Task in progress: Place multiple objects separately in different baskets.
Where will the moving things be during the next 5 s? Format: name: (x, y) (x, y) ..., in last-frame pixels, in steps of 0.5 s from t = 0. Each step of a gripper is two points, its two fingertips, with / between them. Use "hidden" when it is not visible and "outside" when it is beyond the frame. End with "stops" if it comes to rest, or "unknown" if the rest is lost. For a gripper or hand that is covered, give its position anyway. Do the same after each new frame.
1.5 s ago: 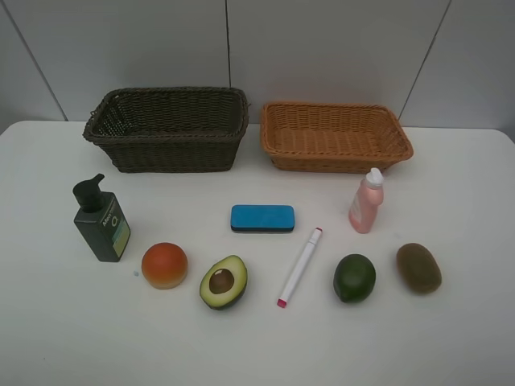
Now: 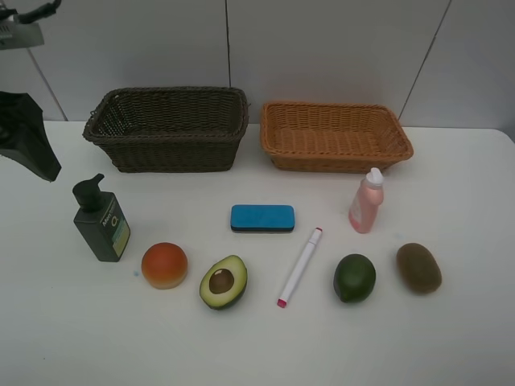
dark pump bottle: (101, 220) (101, 220) (101, 220) (101, 220) (101, 220) (101, 220) (101, 220) (100, 220) (106, 128) (127, 90) (152, 109)
left gripper: (0, 179)/(53, 180) (19, 183)/(73, 184) (39, 188)/(93, 188) (52, 194)/(106, 196) (58, 204)/(112, 207) (63, 213)/(118, 219) (69, 219)/(118, 226) (75, 218)/(109, 224) (80, 123)/(118, 128) (107, 85)/(136, 89) (113, 93)/(156, 92)

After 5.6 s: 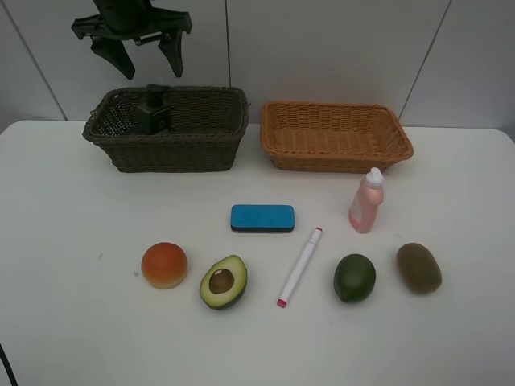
orange-red peach: (164, 265) (164, 265) (164, 265) (164, 265) (164, 265) (165, 259) (167, 253) (208, 210) (250, 168) (292, 125) (286, 121)
left gripper: (130, 79)/(179, 76) (120, 175)/(169, 194) (117, 242)/(161, 268) (140, 244)/(180, 268) (147, 253)/(186, 277) (148, 251)/(182, 275) (148, 249)/(179, 273) (186, 201)/(219, 222) (224, 152)/(259, 170) (262, 104)/(299, 119) (241, 119)/(290, 129)

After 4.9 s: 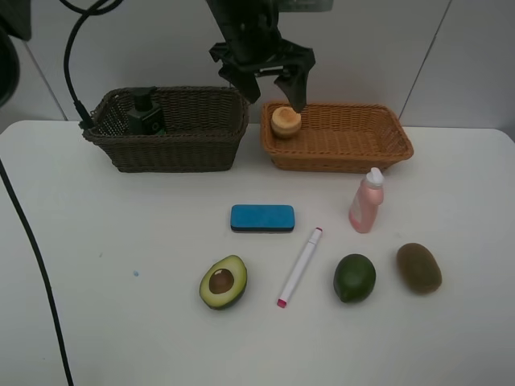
avocado half: (224, 282) (224, 282) (224, 282) (222, 282) (218, 281) (217, 282) (258, 222) (295, 122) (301, 131) (306, 141) (307, 142)
left gripper: (253, 102)/(299, 112) (179, 209)/(247, 219) (183, 283)/(248, 306) (185, 289)/(244, 311) (188, 284)/(240, 302) (194, 293)/(237, 308) (239, 234)/(279, 245) (277, 130)/(313, 134) (279, 131)/(322, 134) (273, 128)/(319, 132) (262, 137)/(299, 148)

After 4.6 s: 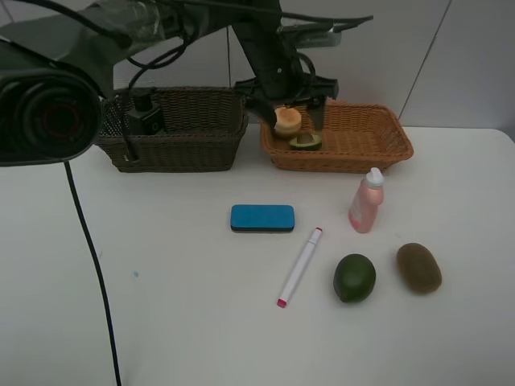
blue board eraser: (262, 218) (262, 218) (262, 218) (262, 218) (262, 218) (262, 218) (264, 220) (263, 216) (243, 117) (228, 126) (213, 135)
left gripper: (272, 125)/(318, 130) (259, 140)/(295, 152) (246, 155)/(272, 174) (239, 172)/(258, 197) (255, 198)/(278, 227) (254, 210)/(276, 241) (255, 213)/(274, 243) (258, 212)/(269, 234) (232, 108)/(256, 128) (202, 97)/(234, 113) (173, 86)/(212, 97)

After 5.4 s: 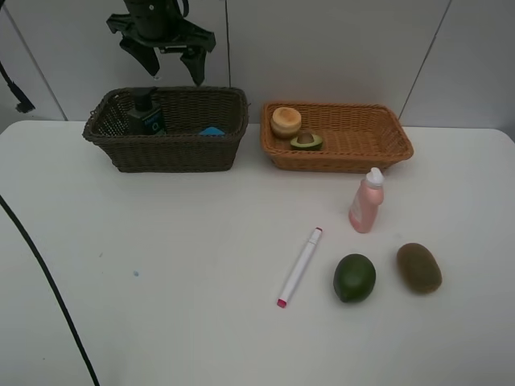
left gripper: (154, 76)/(199, 85) (21, 72)/(85, 80) outside outside outside outside outside outside outside outside outside
right gripper: outside outside outside outside outside outside outside outside outside (482, 237)/(513, 241) (429, 246)/(479, 250)

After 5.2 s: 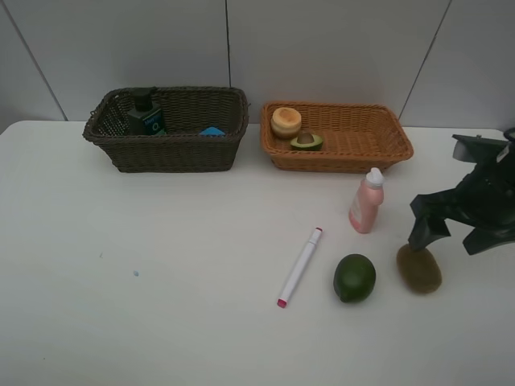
brown kiwi: (418, 268) (418, 268) (418, 268) (425, 213) (432, 159) (419, 121) (372, 123) (343, 137) stops
right gripper: (412, 249)/(468, 253) (401, 257)/(454, 262) (391, 272)/(439, 274) (398, 220)/(445, 220) (405, 169)/(451, 166) (395, 132)/(435, 129) (363, 124)/(398, 125) (353, 115)/(397, 116) (353, 145)/(403, 141) (356, 201)/(405, 193) (345, 213)/(392, 206)

